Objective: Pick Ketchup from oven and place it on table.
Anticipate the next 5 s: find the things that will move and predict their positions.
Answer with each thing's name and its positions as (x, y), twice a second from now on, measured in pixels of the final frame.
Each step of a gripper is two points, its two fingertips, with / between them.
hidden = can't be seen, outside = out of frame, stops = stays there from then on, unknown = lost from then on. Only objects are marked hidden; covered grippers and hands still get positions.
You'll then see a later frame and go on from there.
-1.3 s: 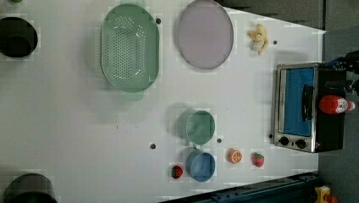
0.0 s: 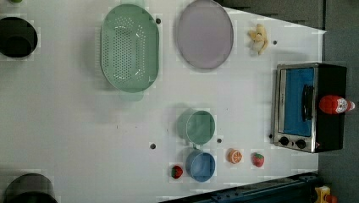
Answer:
red ketchup bottle: (335, 104) (335, 104) (335, 104) (334, 105) (338, 106) hidden hidden hidden (259, 95) (247, 98) (239, 96)
black robot gripper: outside (346, 95)/(345, 119) (335, 95)/(335, 117) (329, 96)/(329, 117) (334, 97)/(334, 116) outside outside outside (249, 98)/(261, 111) (240, 98)/(250, 112) (234, 97)/(244, 114)

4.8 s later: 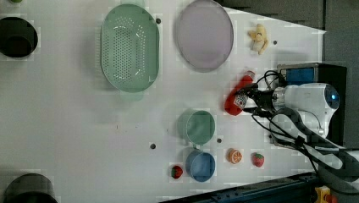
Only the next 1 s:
black robot gripper: (233, 94)/(241, 109) (237, 100)/(249, 119) (282, 77)/(295, 100)

